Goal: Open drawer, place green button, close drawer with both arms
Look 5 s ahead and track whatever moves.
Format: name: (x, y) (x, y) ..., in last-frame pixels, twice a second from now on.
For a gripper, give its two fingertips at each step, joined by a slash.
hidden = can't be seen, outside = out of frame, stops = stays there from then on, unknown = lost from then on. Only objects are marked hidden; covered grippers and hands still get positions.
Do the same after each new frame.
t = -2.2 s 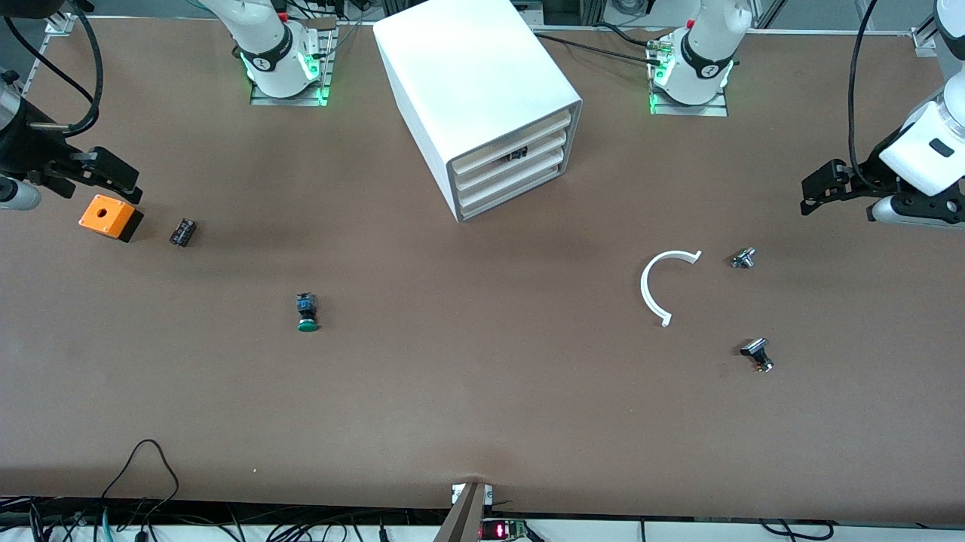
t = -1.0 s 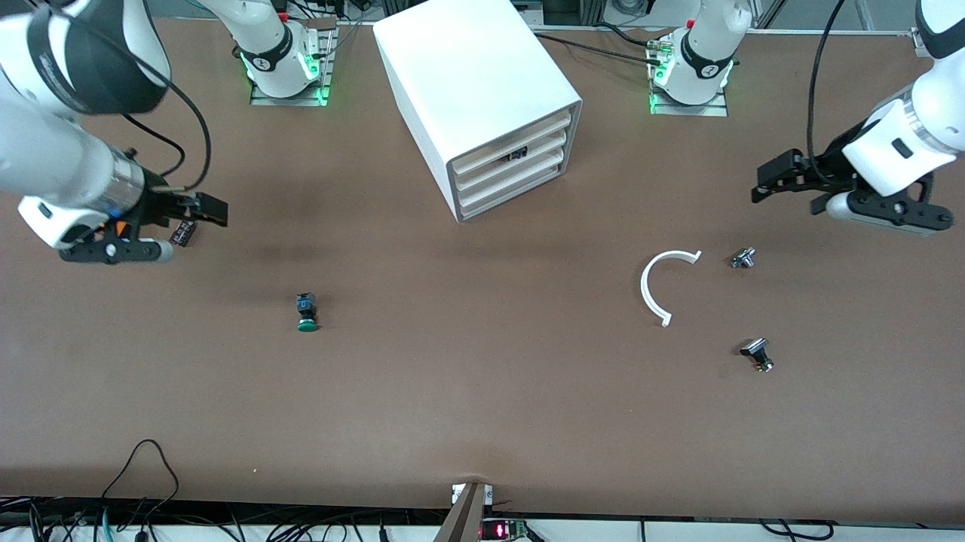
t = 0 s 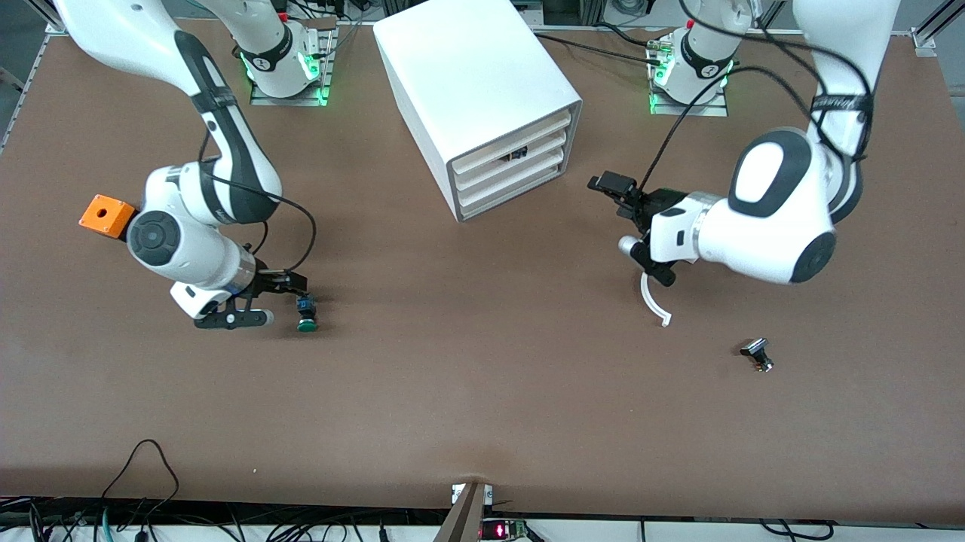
green push button: (306, 312) (306, 312) (306, 313) (306, 314) (306, 315) (303, 317) (311, 308) (329, 294) (364, 270) (439, 228) (482, 231)
white drawer: (484, 145) (484, 145) (484, 145) (484, 145) (484, 145) (484, 145) (484, 145) (494, 158) (519, 191) (531, 210) (533, 213)
robot's left gripper: (591, 183)/(617, 209) (576, 188)/(593, 208) (558, 196)/(573, 218) (532, 182)/(547, 204) (525, 170)/(539, 189) (523, 166)/(533, 181) (525, 171)/(527, 175) (535, 189)/(537, 193) (563, 233)/(565, 237) (578, 249)/(580, 253) (589, 243)/(598, 265)
robot's right gripper: (256, 292)/(298, 291) (280, 301)/(319, 299) (283, 304)/(321, 301) (295, 305)/(314, 303) (299, 307)/(313, 307) (300, 303)/(314, 306) (311, 288)/(326, 293) (329, 276)/(343, 284) (366, 249)/(380, 260) (453, 209)/(464, 223) (509, 222)/(517, 235)

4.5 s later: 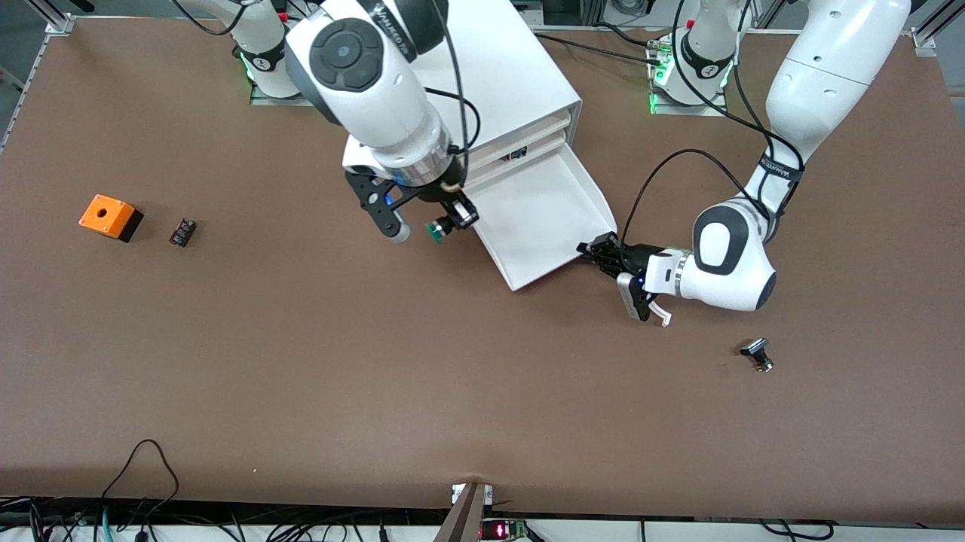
green push button: (446, 224) (486, 232) (525, 239) (541, 244) (543, 247) (544, 250) (544, 250) (544, 250) (544, 250) (540, 247) (528, 230)
white drawer: (532, 212) (533, 213) (534, 214) (534, 214) (534, 214) (534, 214) (534, 214) (534, 214) (533, 214) (530, 211) (517, 194)
robot's left gripper: (578, 249)/(581, 254) (592, 242)/(603, 265) (657, 244)/(684, 272) (728, 260)/(775, 286) (741, 271)/(794, 293) (691, 293)/(742, 298) (636, 309)/(681, 302) (598, 309)/(639, 300) (567, 293)/(604, 281) (548, 273)/(584, 262) (536, 254)/(572, 242)
robot's right gripper: (459, 209)/(469, 223) (514, 223)/(522, 237) (545, 231)/(550, 244) (548, 238)/(554, 250) (546, 236)/(556, 259) (519, 228)/(543, 262) (439, 248)/(478, 276) (335, 268)/(380, 290) (231, 263)/(281, 277) (164, 211)/(217, 222) (126, 170)/(179, 180)

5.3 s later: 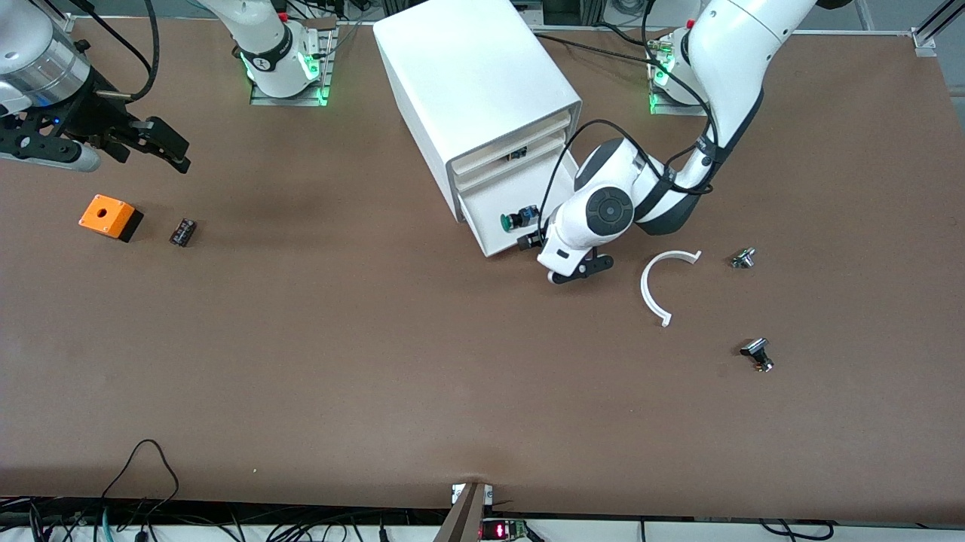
green push button: (520, 218) (510, 200) (506, 190) (503, 181) (501, 176) stops
white drawer: (510, 182) (500, 163) (494, 156) (489, 150) stops
robot's left gripper: (527, 243)/(564, 232) (517, 225)/(553, 214) (512, 212)/(548, 201) (505, 200)/(542, 189) (501, 194)/(538, 184) (496, 186)/(532, 176) (493, 184)/(529, 173) (531, 223)/(570, 211) (629, 251)/(678, 245) (693, 253)/(751, 258) (788, 231)/(851, 240)
robot's right gripper: (128, 159)/(183, 168) (111, 159)/(167, 168) (115, 159)/(172, 167) (101, 178)/(160, 186) (99, 183)/(157, 190) (98, 184)/(158, 189) (91, 184)/(151, 189) stops

